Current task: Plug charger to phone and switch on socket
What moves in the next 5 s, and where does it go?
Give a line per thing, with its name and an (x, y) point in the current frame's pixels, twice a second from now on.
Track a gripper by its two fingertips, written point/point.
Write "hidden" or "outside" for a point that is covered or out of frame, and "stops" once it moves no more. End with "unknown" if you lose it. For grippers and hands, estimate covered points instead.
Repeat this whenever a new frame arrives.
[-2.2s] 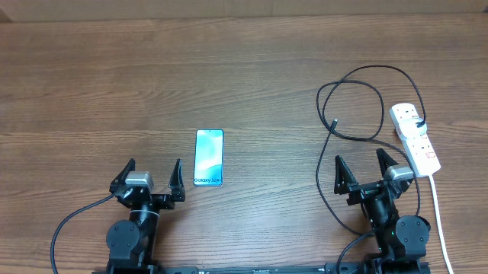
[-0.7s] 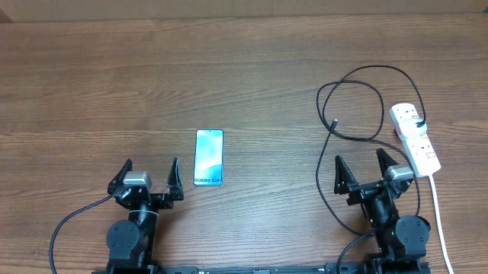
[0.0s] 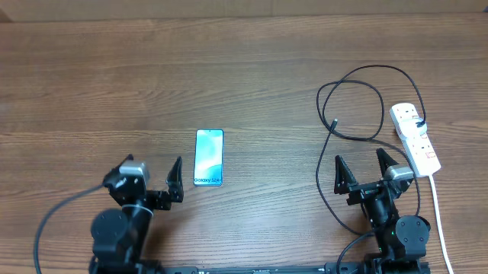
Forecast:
robot's left gripper: (133, 156)/(176, 158) (141, 128)/(183, 130) (166, 115)/(206, 121) (172, 121)/(210, 126) (170, 106)/(210, 108) (173, 108)/(212, 110) (175, 119)/(213, 121) (173, 124)/(210, 125) (184, 141)/(219, 139) (197, 148)/(232, 148) (195, 161)/(229, 160)

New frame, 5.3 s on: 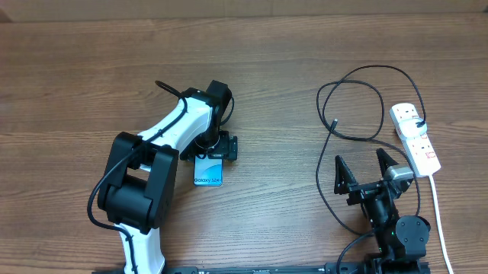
blue-screen Galaxy phone: (209, 158) (211, 158) (212, 157) (212, 156) (215, 151) (220, 142) (224, 138) (217, 135) stops
robot's left gripper: (195, 160)/(229, 160) (196, 159)/(226, 158) (200, 158)/(222, 158) (200, 158)/(222, 157) (203, 155)/(224, 154) (210, 141)/(232, 140) (214, 143)/(236, 138) (207, 141)/(228, 133) (210, 141)/(230, 132) (211, 141)/(231, 132) (214, 143)/(233, 131)
robot's right gripper: (339, 157)/(378, 150) (339, 157)/(378, 150) (339, 157)/(378, 150) (339, 157)/(378, 150) (339, 157)/(378, 150) (339, 157)/(378, 150) (339, 157)/(378, 150) (339, 157)/(378, 150) (339, 157)/(378, 150) (327, 164)/(358, 153) (315, 177)/(325, 171)

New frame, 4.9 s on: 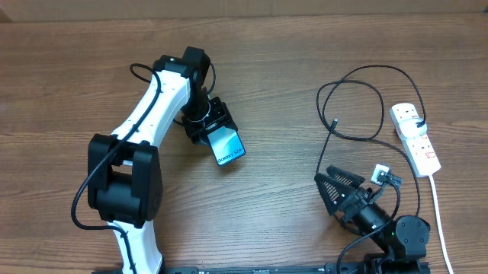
blue-screen Galaxy phone: (220, 135) (223, 135) (226, 133) (234, 131) (237, 128) (238, 126) (241, 126) (246, 127) (251, 131) stops
robot's left gripper: (213, 142)/(232, 131) (217, 143)/(235, 130) (221, 143)/(238, 128) (233, 141)/(249, 124) (237, 138)/(252, 120) (238, 134)/(253, 116) (237, 133)/(252, 116) (242, 136)/(257, 119) (246, 138)/(262, 122) stops
robot's right gripper: (316, 175)/(329, 168) (316, 176)/(323, 173) (312, 171)/(318, 183) (304, 176)/(314, 196) (289, 158)/(304, 164) (260, 144)/(283, 150) (245, 138)/(267, 142) (248, 132)/(264, 135) (251, 134)/(261, 136) (257, 136)/(259, 136) (257, 138)/(257, 138)

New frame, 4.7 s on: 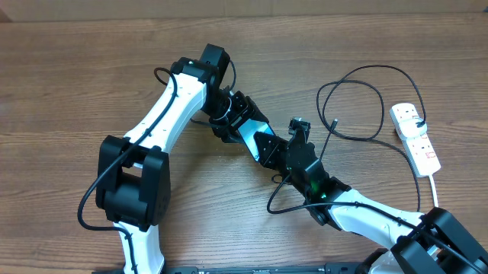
blue-screen Galaxy phone: (252, 133) (251, 135) (250, 137) (246, 141) (239, 147) (232, 152) (231, 154) (230, 154) (228, 150) (223, 140) (217, 141)
robot's left gripper: (247, 140)/(263, 124) (247, 140)/(263, 125) (242, 139)/(269, 116) (234, 116)/(261, 95) (213, 100)/(244, 84) (180, 97)/(219, 89) (150, 108)/(194, 101) (143, 128)/(173, 111) (167, 140)/(182, 119) (175, 151)/(182, 120) (194, 150)/(200, 126)
robot's right gripper: (258, 136)/(259, 136) (257, 138)/(257, 138) (257, 139)/(257, 139) (254, 143)/(254, 143) (247, 150)/(247, 150) (242, 155)/(242, 155) (241, 156)/(241, 156) (239, 155)/(240, 155) (239, 154)/(239, 154) (235, 141)/(235, 141) (224, 146)/(224, 146)

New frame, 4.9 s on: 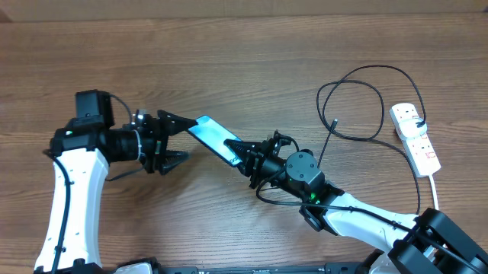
blue-screen Galaxy phone: (217, 141) (217, 140) (219, 141) (219, 140) (218, 139) (206, 135) (205, 136) (206, 139) (223, 146) (220, 142) (219, 141)
robot's left gripper: (189, 153)/(195, 126) (204, 148)/(210, 129) (214, 141)/(219, 130) (213, 139)/(216, 133) (214, 135)/(215, 135) (198, 132)/(198, 132) (196, 132)/(196, 132) (199, 136)/(199, 136) (219, 142)/(219, 142) (222, 138)/(222, 138) (216, 137)/(216, 137)
robot's right gripper: (226, 144)/(226, 144) (223, 143)/(223, 143) (223, 144)/(223, 144) (224, 144)/(224, 144) (225, 140)/(225, 146) (231, 140)/(233, 167) (247, 140)/(262, 163) (267, 147)/(292, 167) (288, 137)/(317, 160) (312, 148)/(342, 172) (322, 132)/(344, 147)

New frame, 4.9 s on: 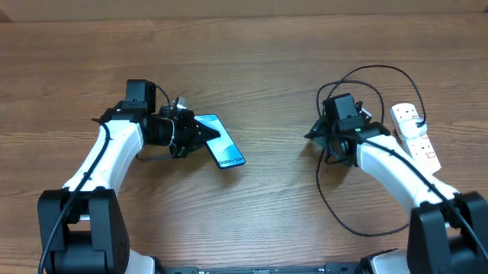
blue-screen Galaxy phone: (219, 142) (218, 141) (220, 135) (224, 117) (230, 115) (230, 115) (230, 116) (230, 116) (232, 118) stops
black charger cable: (364, 137) (364, 137) (362, 138) (361, 142) (345, 151) (345, 153) (342, 150) stops
robot's left gripper: (216, 137)/(217, 137) (215, 137)/(216, 137) (218, 130)/(218, 130) (224, 111)/(224, 111) (229, 109)/(229, 109) (229, 110)/(229, 110) (229, 109)/(229, 109) (229, 109)/(229, 109) (233, 112)/(233, 112) stops
robot's right gripper: (319, 133)/(343, 150) (321, 127)/(333, 134) (320, 143)/(320, 143) (303, 159)/(303, 159) (253, 199)/(253, 199) (255, 208)/(255, 208) (245, 193)/(245, 193) (242, 182)/(242, 182) (242, 177)/(242, 177) (253, 184)/(253, 184) (259, 181)/(259, 181)

